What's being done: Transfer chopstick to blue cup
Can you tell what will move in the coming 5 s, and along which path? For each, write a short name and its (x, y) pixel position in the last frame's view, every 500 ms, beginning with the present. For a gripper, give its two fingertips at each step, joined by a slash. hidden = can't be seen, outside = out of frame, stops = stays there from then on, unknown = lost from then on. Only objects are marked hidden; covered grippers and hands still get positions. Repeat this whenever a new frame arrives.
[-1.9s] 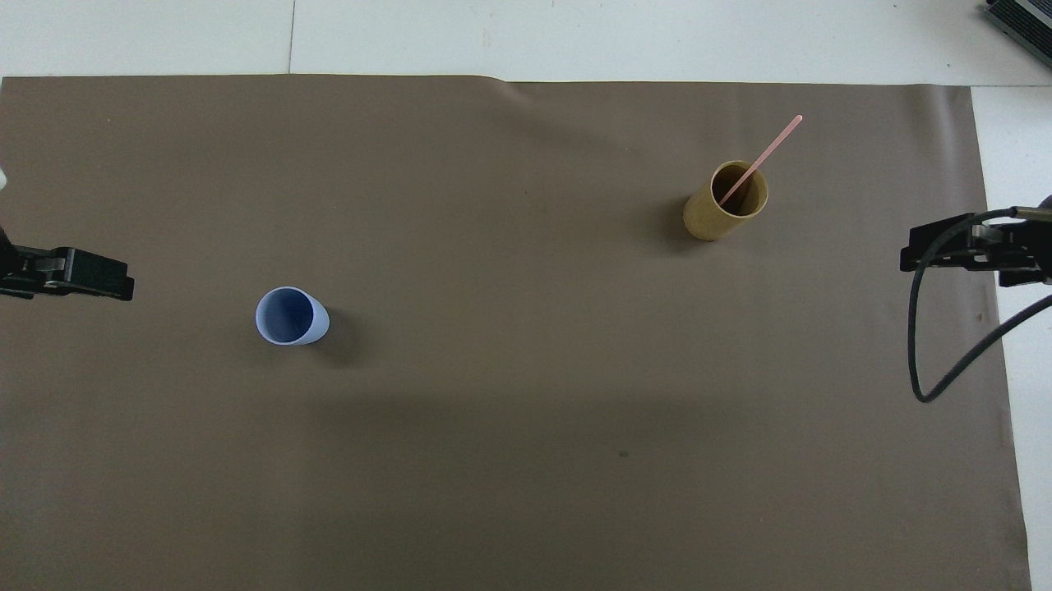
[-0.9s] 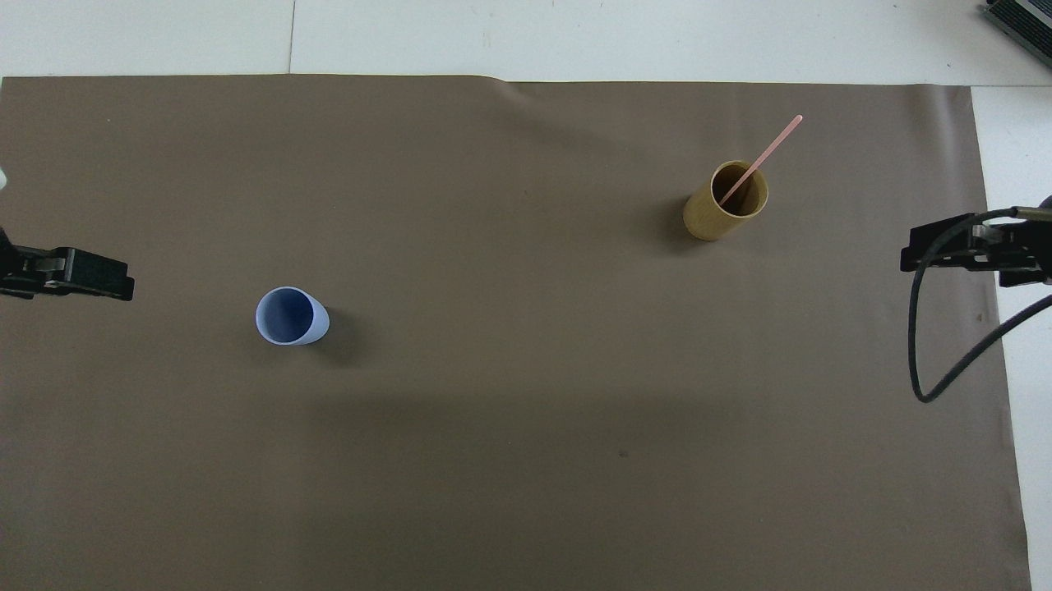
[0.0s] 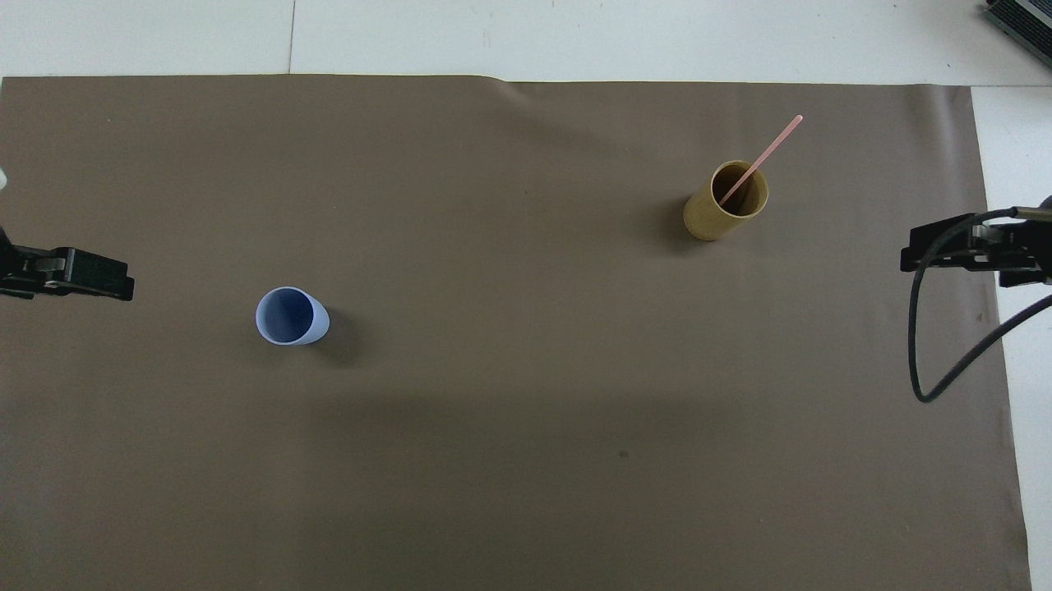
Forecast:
blue cup: (291, 317) (291, 317) (291, 317) (291, 317) (291, 317) (291, 317) (302, 289) (447, 286) (511, 297) (547, 309) (546, 312)
robot's left gripper: (122, 288)/(27, 287) (122, 288)/(27, 287) (129, 286)/(36, 286) (224, 300)/(152, 301) (290, 313)/(227, 316) (279, 308)/(249, 310) (277, 289)/(274, 289) (420, 286)/(417, 286) (500, 287)/(497, 287) (520, 309)/(516, 309) (522, 311)/(515, 312)
robot's right gripper: (1002, 274)/(908, 260) (1002, 272)/(909, 258) (1002, 271)/(909, 257) (1005, 273)/(912, 258) (1005, 273)/(913, 258) (1002, 278)/(911, 263) (1003, 279)/(911, 264) (1025, 237)/(933, 225) (1011, 221)/(921, 209) (957, 180)/(877, 168) (930, 135)/(856, 121)

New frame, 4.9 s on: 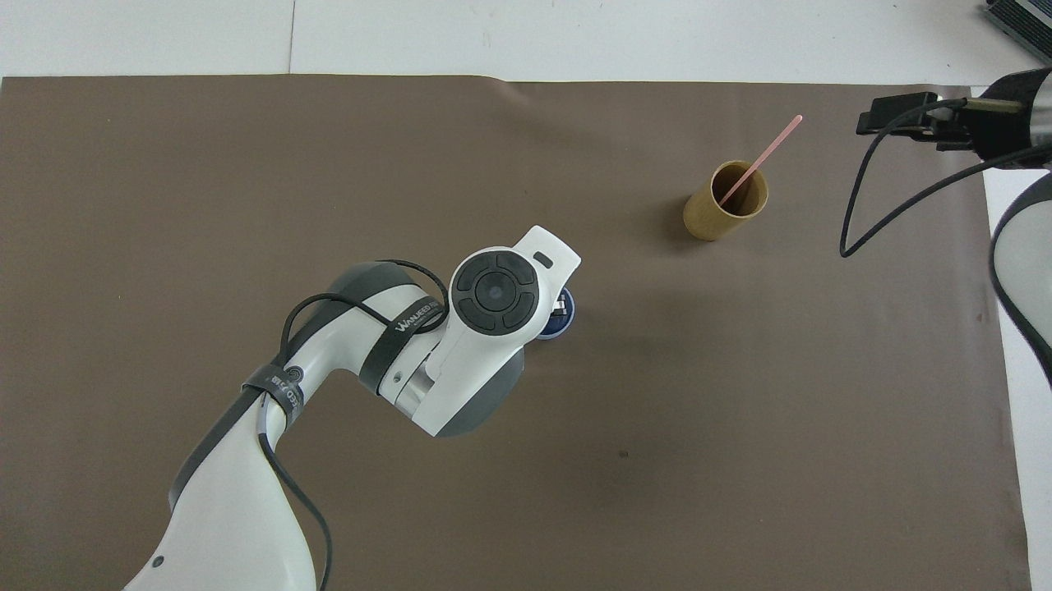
pink chopstick: (754, 167) (754, 167) (754, 167) (754, 167) (754, 167) (752, 170) (749, 155) (753, 135) (716, 158) (651, 195) (602, 234)
robot's left gripper: (519, 311)/(516, 311) (531, 299)/(487, 306) (433, 256)/(359, 266) (243, 268)/(161, 263) (117, 282)/(21, 275) (92, 294)/outside (96, 290)/outside (97, 303)/outside stops
robot's right gripper: (940, 137)/(864, 123) (898, 115)/(829, 104) (850, 117)/(783, 110) (836, 108)/(772, 104) (814, 119)/(771, 117) (787, 118)/(780, 117) (791, 98)/(784, 98) (816, 58)/(809, 56) (788, 81)/(780, 80) (679, 133)/(671, 131) (642, 162)/(634, 160)

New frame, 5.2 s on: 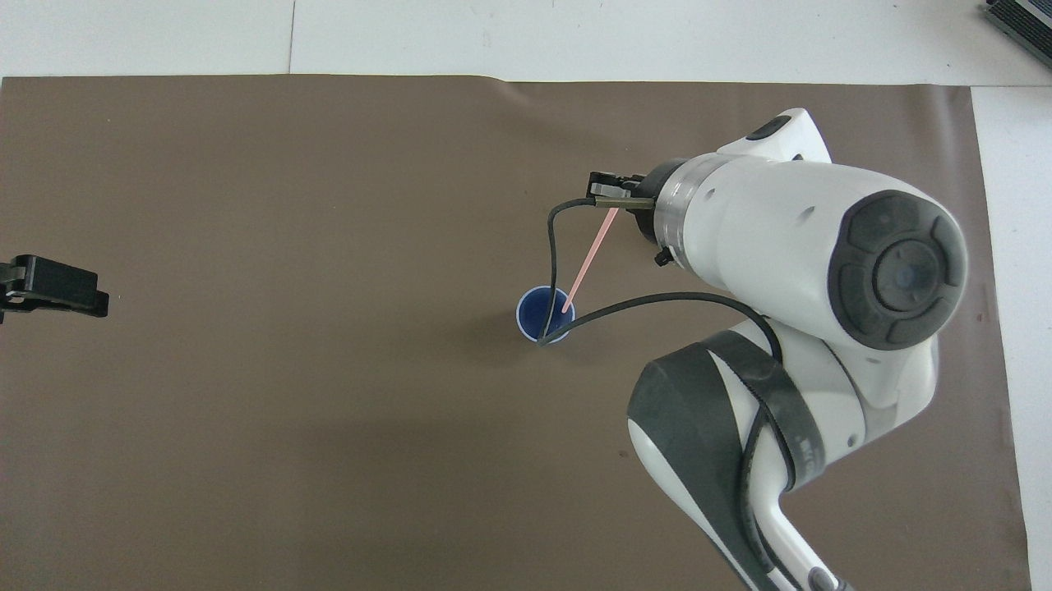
pink chopstick: (592, 254) (576, 272) (564, 294) (565, 295) (561, 287) stops
robot's right gripper: (627, 184)/(619, 183) (609, 200)/(601, 199) (587, 227)/(580, 227) (591, 230)/(574, 230) (618, 214)/(546, 215) (758, 191)/(677, 180) (929, 222)/(838, 209) (990, 250)/(896, 227) (1003, 243)/(907, 227) (1001, 253)/(905, 243) (996, 273)/(900, 263)

